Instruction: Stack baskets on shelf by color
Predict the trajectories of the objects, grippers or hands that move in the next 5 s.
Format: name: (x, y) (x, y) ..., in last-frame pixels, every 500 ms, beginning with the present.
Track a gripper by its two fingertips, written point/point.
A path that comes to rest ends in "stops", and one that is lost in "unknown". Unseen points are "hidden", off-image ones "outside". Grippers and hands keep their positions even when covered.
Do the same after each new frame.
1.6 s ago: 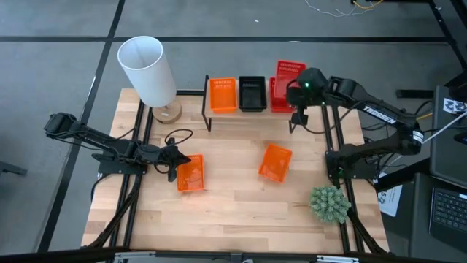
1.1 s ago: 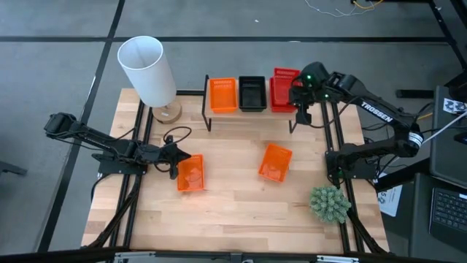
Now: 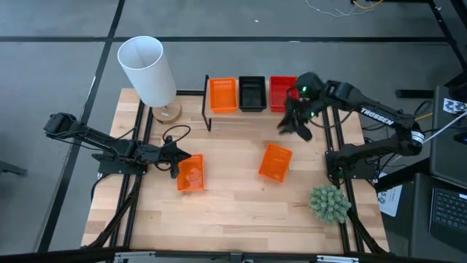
robot's left gripper: (191, 156)/(191, 156) (195, 168)/(195, 168) (193, 190)/(193, 190) (196, 191)/(196, 191) (198, 184)/(197, 190) (198, 183)/(197, 189) (199, 185)/(198, 191) (202, 189)/(201, 195) (199, 188)/(198, 194) stops
robot's right gripper: (279, 132)/(277, 127) (284, 171)/(284, 166) (276, 186)/(277, 180) (276, 191)/(276, 185) stops

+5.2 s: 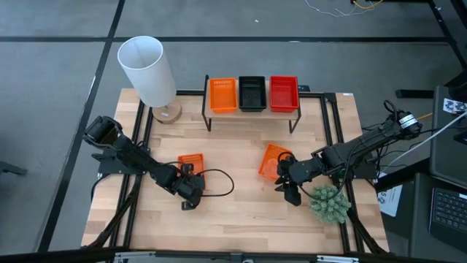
orange basket: (191, 172) (200, 175) (220, 167) (221, 156) (220, 125) (220, 94) (219, 62) (219, 69) (220, 76) (221, 85) (222, 86)
robot's left gripper: (197, 187)/(198, 190) (203, 193)/(203, 193) (222, 187)/(222, 187) (223, 176)/(223, 176) (219, 148)/(219, 148) (220, 124)/(220, 124) (229, 79)/(229, 79) (230, 84)/(230, 84) (226, 92)/(226, 92) (225, 102)/(225, 102) (226, 103)/(226, 103)
robot's right gripper: (275, 190)/(276, 184) (275, 191)/(276, 184) (276, 191)/(276, 185) (277, 190)/(277, 184) (277, 190)/(277, 184) (278, 190)/(277, 183) (278, 189)/(277, 182) (275, 179)/(274, 173) stops

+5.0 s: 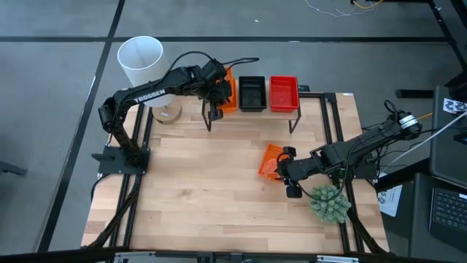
orange basket: (275, 163) (275, 163) (275, 163) (275, 163) (275, 163) (275, 163) (275, 163) (275, 162) (257, 167) (230, 110) (207, 79)
robot's left gripper: (226, 103)/(226, 103) (227, 103)/(228, 106) (221, 113)/(221, 116) (194, 144)/(194, 148) (194, 163)/(193, 167) (187, 158)/(187, 162) stops
robot's right gripper: (276, 179)/(275, 172) (276, 179)/(275, 172) (275, 179)/(275, 172) (271, 180)/(274, 174) (269, 181)/(272, 175) (270, 180)/(272, 175) (269, 181)/(271, 175) (270, 182)/(272, 177) (259, 186)/(259, 186) (227, 137)/(227, 137) (205, 92)/(205, 92)

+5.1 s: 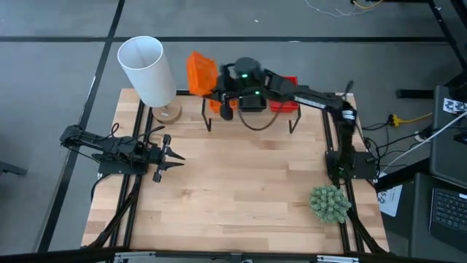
orange basket: (203, 75) (222, 79) (223, 83) (223, 84) (223, 86) (223, 88) (223, 91) stops
robot's right gripper: (203, 95)/(203, 95) (225, 102)/(225, 102) (224, 102)/(224, 102) (224, 103)/(224, 103) (222, 106)/(222, 106) (224, 106)/(225, 105) (224, 107)/(224, 102) (226, 111)/(227, 106) (237, 118)/(237, 114) (248, 141)/(248, 137) (258, 156)/(258, 152)

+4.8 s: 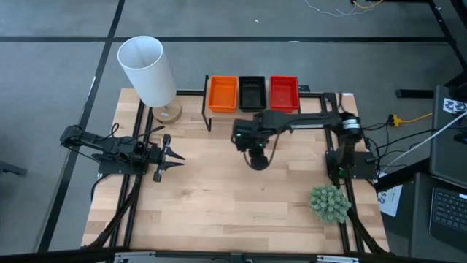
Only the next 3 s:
robot's right gripper: (251, 156)/(250, 152) (265, 152)/(266, 148) (271, 144)/(271, 139) (285, 142)/(286, 138) (293, 139)/(294, 135) stops

